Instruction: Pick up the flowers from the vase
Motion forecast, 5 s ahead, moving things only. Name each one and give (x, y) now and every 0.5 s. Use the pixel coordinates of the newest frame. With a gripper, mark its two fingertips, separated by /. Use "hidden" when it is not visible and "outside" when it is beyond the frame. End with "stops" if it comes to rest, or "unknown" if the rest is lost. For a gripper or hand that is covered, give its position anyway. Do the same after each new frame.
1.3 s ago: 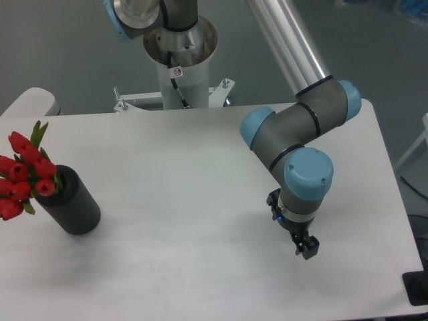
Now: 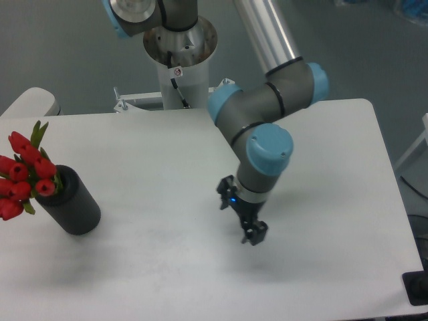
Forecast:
red tulip bouquet: (28, 177) (28, 177) (28, 177) (28, 177) (28, 177) (26, 176) (23, 174) (21, 174) (19, 174) stops
black cylindrical vase: (68, 200) (68, 200) (68, 200) (68, 200) (68, 200) (68, 200) (66, 201) (65, 203) (64, 205) (63, 207) (61, 207)
gripper: (244, 238)/(224, 208) (190, 226)/(172, 194) (163, 220)/(143, 188) (122, 215)/(101, 179) (83, 203)/(64, 163) (69, 196)/(52, 156) (56, 186)/(44, 147) (43, 191)/(34, 151) (44, 198)/(35, 158) (42, 200)/(34, 160) (32, 195)/(26, 163)

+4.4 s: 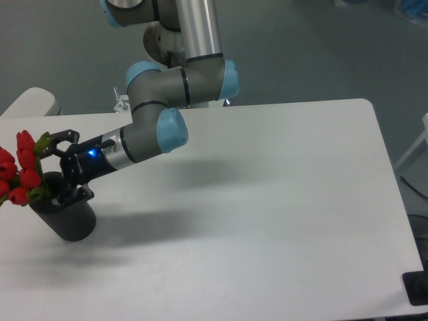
red tulip bouquet: (17, 175) (16, 174) (16, 174) (16, 172) (19, 164) (23, 153) (33, 141) (49, 143) (97, 178) (144, 212) (188, 241)
gripper: (43, 200)/(34, 160) (35, 197)/(28, 159) (26, 193)/(24, 183) (28, 190)/(26, 181) (28, 182)/(25, 173) (27, 172)/(24, 162) (36, 158)/(32, 147) (46, 150)/(41, 138) (79, 165)/(74, 153) (154, 218)/(145, 207) (201, 238)/(192, 231)

